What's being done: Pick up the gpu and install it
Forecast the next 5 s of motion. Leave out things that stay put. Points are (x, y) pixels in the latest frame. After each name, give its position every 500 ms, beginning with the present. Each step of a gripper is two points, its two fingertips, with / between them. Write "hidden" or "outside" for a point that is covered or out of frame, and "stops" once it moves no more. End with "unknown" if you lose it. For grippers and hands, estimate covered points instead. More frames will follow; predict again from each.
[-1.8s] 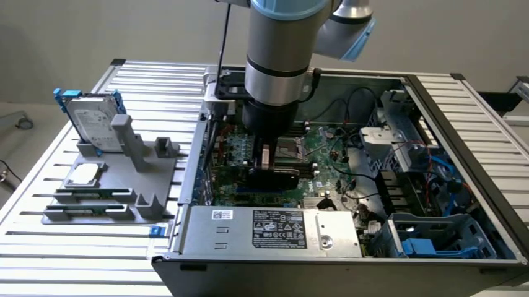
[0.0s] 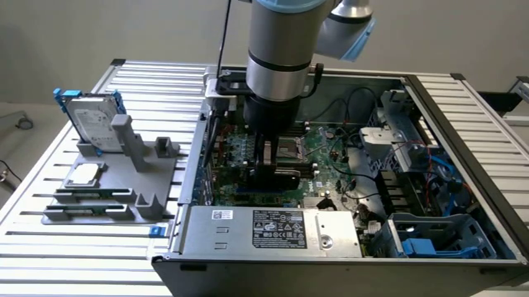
gripper: (260, 160)/(260, 179) (260, 160)/(260, 179) (260, 159)/(260, 178) (260, 153)/(261, 171) (260, 151)/(260, 168) (259, 156)/(259, 162) stops

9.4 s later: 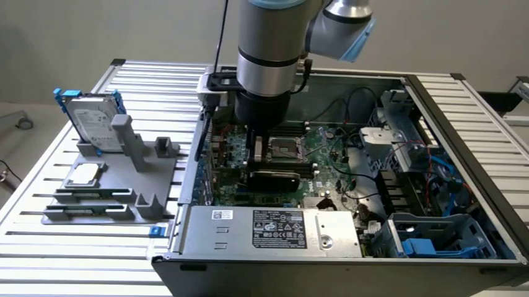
gripper: (253, 166)/(253, 167) (253, 165)/(253, 166) (250, 162)/(250, 162) (240, 162)/(240, 162) (231, 161)/(231, 161) (225, 160)/(225, 161) (223, 157)/(223, 157) (222, 155)/(222, 155) (221, 155)/(221, 156) stops

